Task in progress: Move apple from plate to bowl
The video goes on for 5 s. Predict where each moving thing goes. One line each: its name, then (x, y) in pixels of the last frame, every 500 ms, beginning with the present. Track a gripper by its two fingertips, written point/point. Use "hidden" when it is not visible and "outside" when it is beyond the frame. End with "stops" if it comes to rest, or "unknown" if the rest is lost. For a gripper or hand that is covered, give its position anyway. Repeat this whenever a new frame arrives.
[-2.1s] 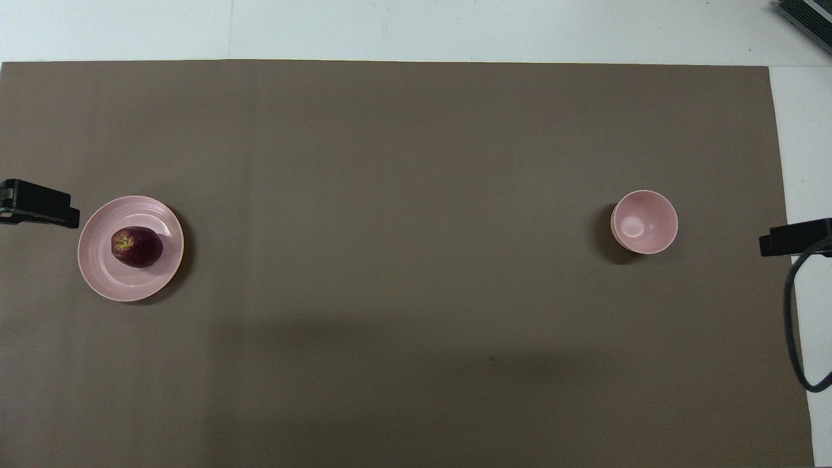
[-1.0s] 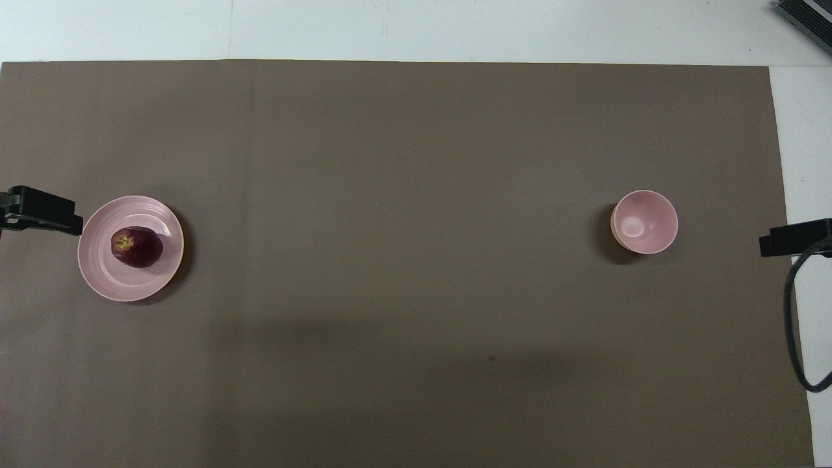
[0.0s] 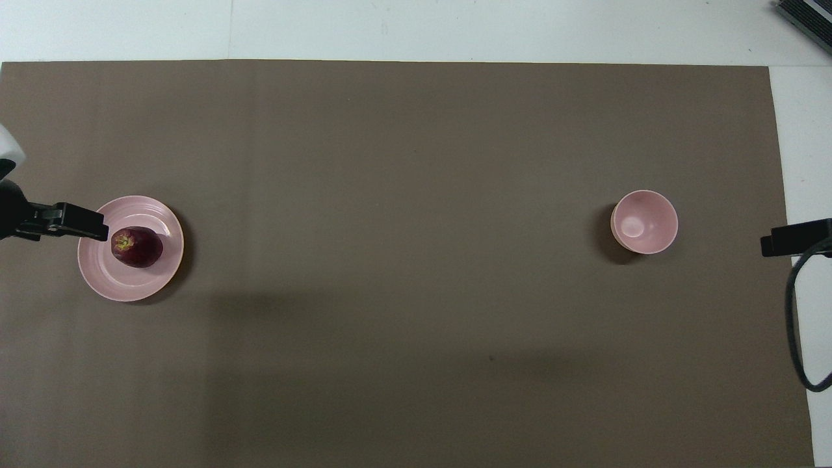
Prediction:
dark red apple: (137, 247) (137, 247) (137, 247) (137, 247) (137, 247) (126, 242) (106, 221) (109, 217) (128, 231) (167, 242) (228, 245)
robot's left gripper: (100, 232)/(35, 233) (112, 238)/(54, 236) (142, 241)/(91, 239) (161, 250)/(114, 250) (158, 251)/(122, 250) (143, 245)/(107, 243) (123, 224)/(83, 223) (128, 214)/(88, 222) (161, 240)/(122, 251) (217, 250)/(185, 271) (276, 229)/(253, 268)
robot's right gripper: outside/(769, 246) outside/(769, 247) outside/(769, 247) outside/(769, 247) outside/(769, 248) outside/(769, 248) (818, 242)/(739, 254) (727, 247)/(677, 257) (665, 253)/(638, 264) (630, 267)/(616, 270) (620, 292)/(618, 288)

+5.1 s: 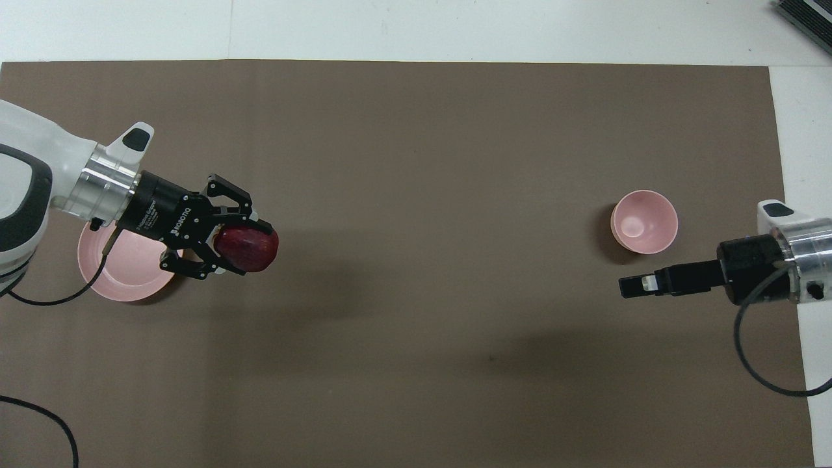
dark red apple: (246, 246) (388, 254) (447, 252) (508, 269) (559, 293) (576, 313) (581, 316) (581, 314) (580, 313) (580, 313) (587, 308)
robot's left gripper: (305, 234)/(281, 274) (402, 232)/(381, 281) (496, 227)/(485, 283) (553, 244)/(551, 301) (573, 264)/(572, 322) (592, 284)/(591, 343) (596, 286)/(595, 344) (593, 281)/(594, 339) (593, 280)/(594, 338) (593, 281)/(595, 339) (575, 262)/(580, 336)
robot's right gripper: (613, 291)/(614, 285) (580, 286)/(587, 279) (570, 288)/(579, 280) (558, 295)/(565, 287) (556, 296)/(562, 288) (556, 297)/(562, 289) (556, 300)/(562, 292) (563, 310)/(568, 304) (560, 315)/(565, 310) stops

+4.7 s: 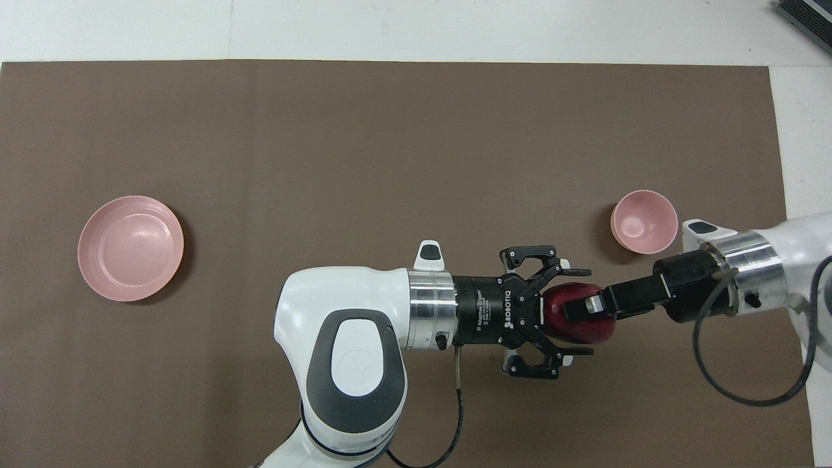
dark red apple: (580, 313) (591, 304) (631, 297) (658, 257) (671, 218) (665, 199) (654, 206) (649, 215) stops
robot's left gripper: (586, 271)/(589, 345) (556, 251)/(560, 322) (514, 246)/(505, 311) (447, 251)/(422, 304) (392, 248)/(356, 288) (319, 236)/(274, 264) (227, 217)/(174, 232) (140, 201)/(79, 204) (75, 222)/outside (78, 227)/(3, 225) (73, 249)/outside
robot's right gripper: (561, 318)/(562, 310) (576, 310)/(573, 305) (639, 292)/(626, 292) (681, 251)/(651, 263) (685, 202)/(650, 230) (680, 174)/(650, 207) (667, 191)/(640, 223) (666, 202)/(639, 233) stops

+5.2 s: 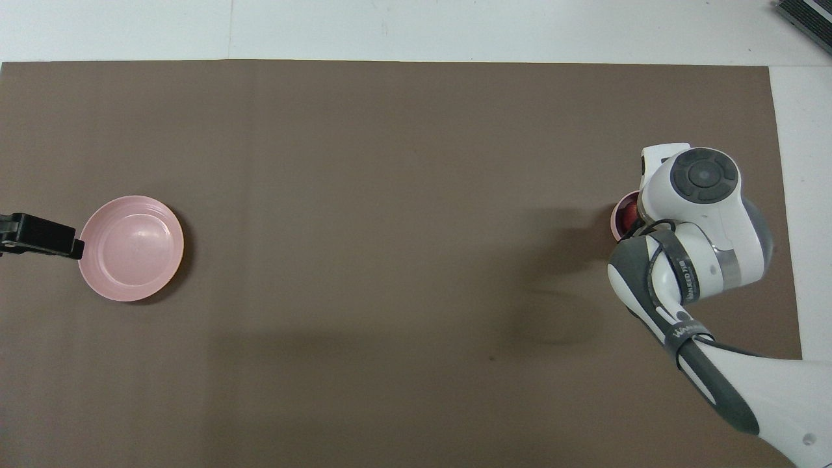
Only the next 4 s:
robot's right gripper: (670, 200)/(636, 234) (699, 190)/(651, 219) (709, 214)/(646, 224) outside/(763, 235) outside/(789, 268) outside/(804, 276) outside/(796, 259) outside/(780, 251) outside/(784, 251)

